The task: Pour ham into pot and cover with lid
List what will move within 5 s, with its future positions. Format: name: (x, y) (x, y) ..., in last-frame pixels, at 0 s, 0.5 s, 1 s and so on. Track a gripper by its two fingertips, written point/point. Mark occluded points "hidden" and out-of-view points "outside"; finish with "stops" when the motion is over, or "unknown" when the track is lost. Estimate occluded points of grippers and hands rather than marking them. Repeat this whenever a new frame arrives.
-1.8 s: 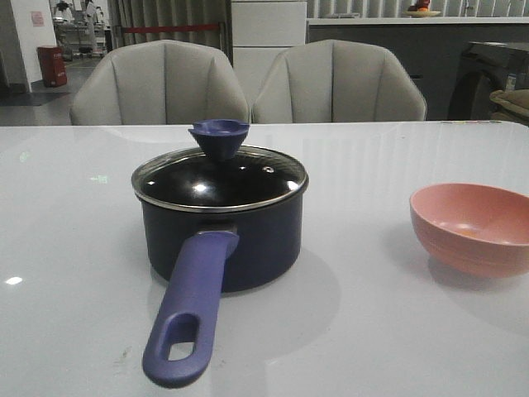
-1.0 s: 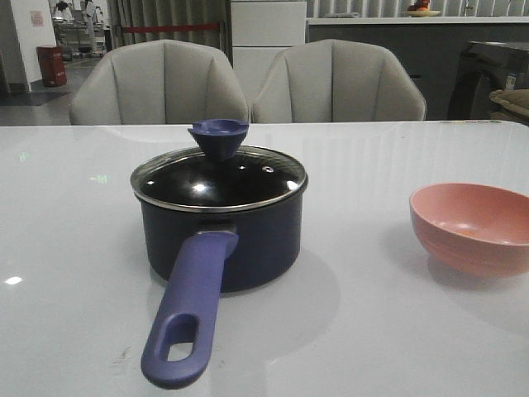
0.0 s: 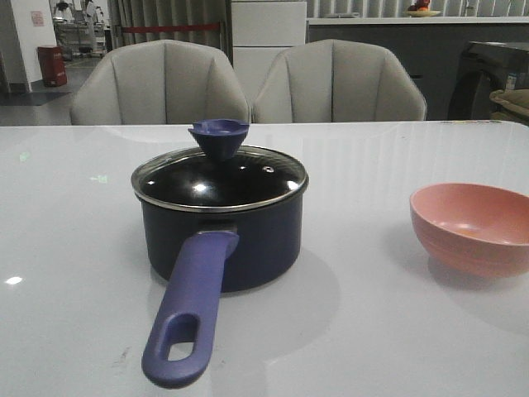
glass lid with blue knob: (220, 172) (220, 172) (220, 172) (220, 172) (220, 172) (220, 172) (220, 172) (220, 172) (220, 172) (224, 157) (222, 129)
left gripper: outside outside outside outside (79, 36)/(169, 36) (130, 46)/(217, 49) (172, 86)/(255, 91) (181, 120)/(262, 126) (188, 146)/(258, 153) (190, 136)/(257, 142) (184, 109)/(250, 114)

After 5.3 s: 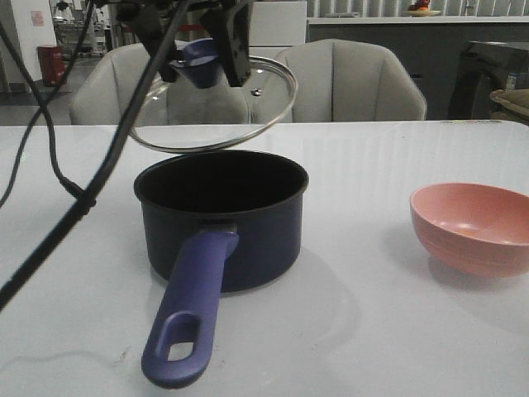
glass lid with blue knob: (212, 100) (82, 104) (8, 183) (5, 239) (8, 258) stops
left gripper: (170, 79)/(239, 84) (42, 79)/(114, 85) outside outside outside outside outside outside outside outside outside

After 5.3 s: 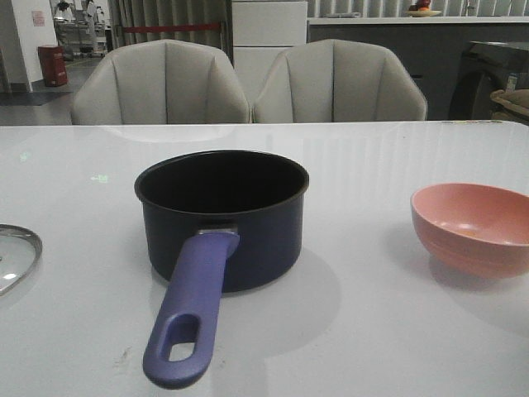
pink bowl: (476, 230) (476, 230) (476, 230) (476, 230) (476, 230) (476, 230) (476, 230) (476, 230) (467, 220) (442, 127) (328, 84)
orange ham slices: (471, 237) (471, 237) (471, 237) (471, 237) (471, 237) (471, 237) (471, 237) (471, 237) (463, 231) (440, 147) (321, 110)
right gripper: outside outside outside outside outside outside (511, 195)/(527, 207) (508, 233)/(527, 240) (506, 227)/(527, 232) (479, 134)/(501, 144) (363, 89)/(387, 101)

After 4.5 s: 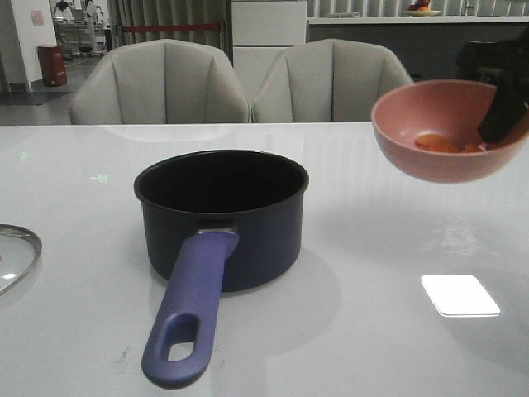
pink bowl: (450, 131) (332, 85) (275, 72) (219, 42) (201, 30) (199, 11) (211, 12) (215, 17) (217, 22) (242, 17) (270, 10)
orange ham slices: (449, 150) (325, 111) (272, 98) (219, 76) (200, 66) (196, 36) (214, 40) (223, 64) (230, 91) hidden hidden
right gripper: (488, 137)/(509, 147) (367, 90)/(391, 102) (312, 76)/(336, 87) (257, 38)/(281, 50) (220, 14)/(248, 27) outside (231, 8)/(258, 18) (240, 25)/(263, 35) (249, 44)/(269, 55) outside outside

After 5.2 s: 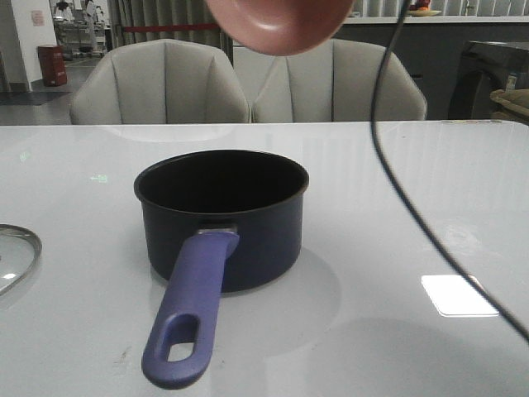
pink bowl: (279, 8) (347, 84) (415, 159) (482, 233) (484, 238) (487, 243) stops
right gripper: outside outside outside (525, 231)/(527, 236) (522, 148)/(527, 154) (520, 65)/(527, 71) outside outside outside outside outside

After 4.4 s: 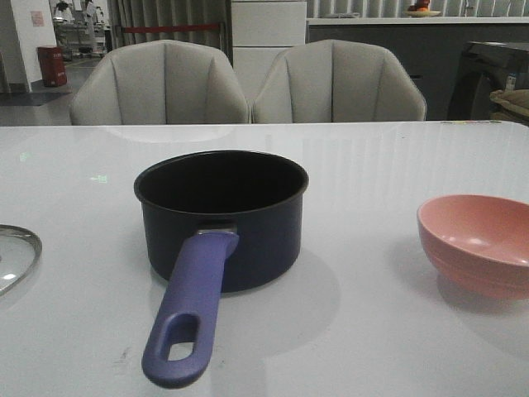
glass lid with blue knob: (8, 258) (8, 258) (8, 258) (8, 258) (8, 258) (8, 258) (8, 258) (8, 258) (9, 255) (9, 250) (10, 245)

